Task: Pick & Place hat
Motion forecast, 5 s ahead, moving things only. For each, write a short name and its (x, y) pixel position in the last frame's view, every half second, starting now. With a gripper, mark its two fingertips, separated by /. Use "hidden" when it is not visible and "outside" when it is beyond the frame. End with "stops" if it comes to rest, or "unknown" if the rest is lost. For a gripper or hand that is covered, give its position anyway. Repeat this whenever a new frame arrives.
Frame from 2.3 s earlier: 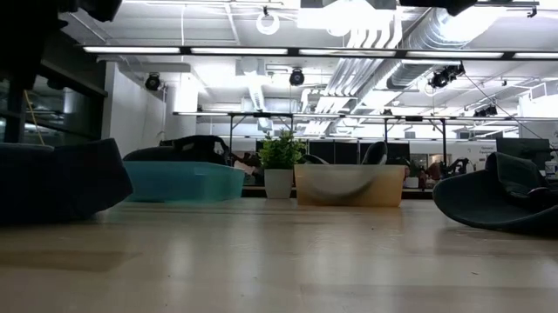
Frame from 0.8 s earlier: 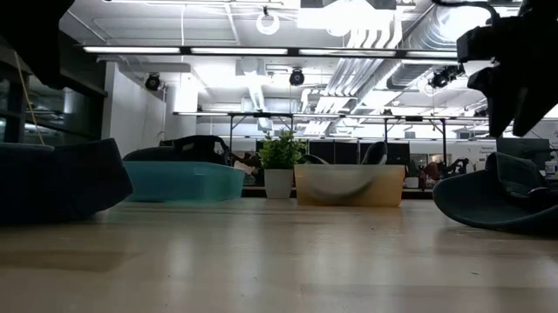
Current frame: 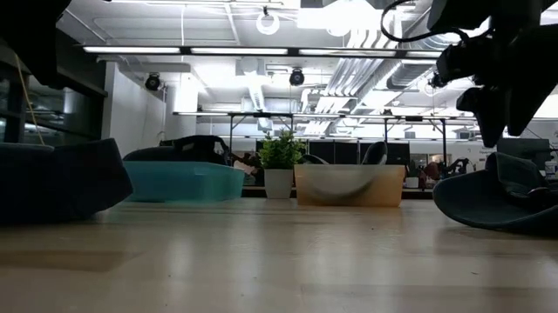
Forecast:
dark baseball cap: (511, 198) (511, 198) (514, 197) (517, 197) (493, 176) (451, 140) (442, 129) (420, 115) (407, 107) (398, 102) (390, 97)
robot's left gripper: (52, 83)/(56, 83) (56, 83)/(60, 83) (58, 83)/(62, 83) (58, 83)/(62, 83) (68, 82)/(72, 82) (194, 81)/(205, 77) (273, 69)/(286, 61) (314, 106)/(335, 87) (346, 87)/(364, 57) (349, 80)/(367, 50) (353, 75)/(371, 43)
robot's right gripper: (512, 135)/(489, 146) (519, 162)/(495, 172) (535, 155)/(514, 171) (532, 163)/(531, 164) (532, 137)/(532, 137) (469, 75)/(469, 75) (459, 72)/(459, 72) (435, 62)/(435, 62) (431, 62)/(431, 62) (425, 60)/(425, 60) (414, 54)/(413, 54)

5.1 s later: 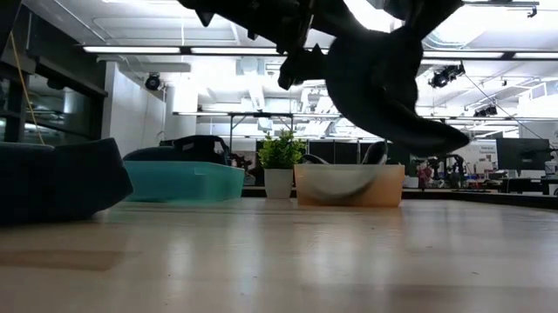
dark baseball cap: (388, 96) (372, 89) (366, 82) (375, 78) (377, 79) (361, 87) (326, 86) (266, 79) (228, 90) (214, 111) (212, 121)
robot's left gripper: (353, 75)/(371, 43) (350, 77)/(369, 47) (342, 85)/(363, 60) (348, 76)/(350, 75) (347, 79)/(348, 78) (337, 86)/(339, 85) (312, 92)/(313, 92) (253, 65)/(254, 64) (203, 79)/(204, 78) (199, 104)/(200, 103) (198, 110)/(199, 109)
robot's right gripper: (408, 51)/(408, 51) (395, 42)/(394, 42) (390, 32)/(390, 32) (389, 32)/(389, 32) (395, 30)/(385, 36) outside/(404, 8) (453, 25)/(444, 36) (463, 64)/(452, 74) (444, 53)/(434, 65) stops

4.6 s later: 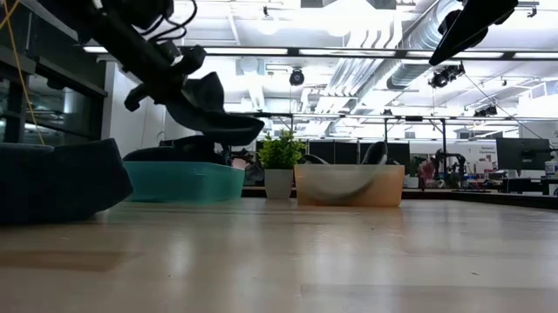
dark baseball cap: (212, 116) (212, 122) (198, 137) (185, 151) (171, 166) stops
robot's left gripper: (197, 107)/(198, 106) (197, 114)/(198, 113) (175, 147)/(176, 146) (162, 154)/(163, 154) (164, 174)/(165, 174) (154, 174)/(172, 172) (152, 155)/(173, 154) (138, 135)/(157, 139) (144, 123)/(145, 124) (128, 103)/(128, 103) (64, 94)/(64, 94)

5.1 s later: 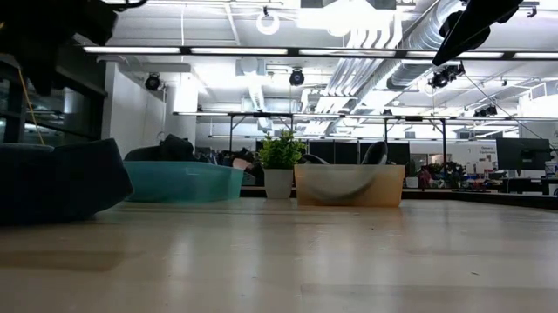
dark navy baseball cap: (51, 183) (51, 183) (51, 183) (51, 183) (51, 183) (50, 192) (50, 194) (51, 194) (52, 194) (53, 194) (58, 194)
robot's left gripper: (51, 92)/(51, 92) outside/(3, 89) outside outside outside outside outside outside outside outside outside
robot's right gripper: (447, 49)/(436, 64) (452, 46)/(439, 63) (457, 52)/(442, 69) (476, 111)/(459, 124) (460, 101)/(444, 115) (424, 63)/(409, 76) (427, 75)/(410, 86) (431, 83)/(417, 93) (428, 61)/(417, 69) (453, 68)/(436, 78) (481, 64)/(452, 77)

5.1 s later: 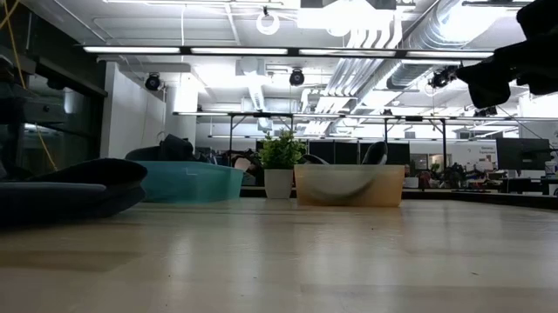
dark navy baseball cap: (59, 194) (66, 194) (69, 184) (84, 136) (124, 83) (132, 40) (126, 20) (128, 27) (141, 41) (164, 61) (176, 100)
robot's left gripper: outside outside (6, 170)/(6, 170) (66, 110)/(66, 110) (147, 71)/(147, 71) (144, 34)/(144, 34) (127, 12)/(127, 12) (125, 19)/(125, 19) (139, 26)/(139, 26) (171, 62)/(171, 62) (175, 95)/(175, 95)
robot's right gripper: (491, 62)/(457, 77) (479, 66)/(450, 79) (479, 63)/(450, 76) stops

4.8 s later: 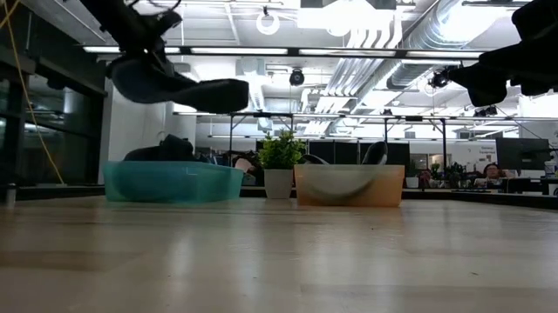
dark baseball cap: (168, 166) (168, 166) (168, 166) (168, 172) (168, 176) stops
dark navy baseball cap: (174, 84) (178, 123) (187, 127) (185, 155) (182, 165) (180, 173) (179, 175) (178, 171) stops
robot's left gripper: (174, 81)/(174, 81) (178, 117)/(178, 117) (186, 125)/(186, 125) (180, 152)/(180, 152) (174, 167)/(174, 167) (172, 180)/(172, 180) (168, 191)/(169, 191) (168, 174)/(182, 177) (170, 150)/(186, 156) (192, 122)/(202, 125) (253, 107)/(253, 107)

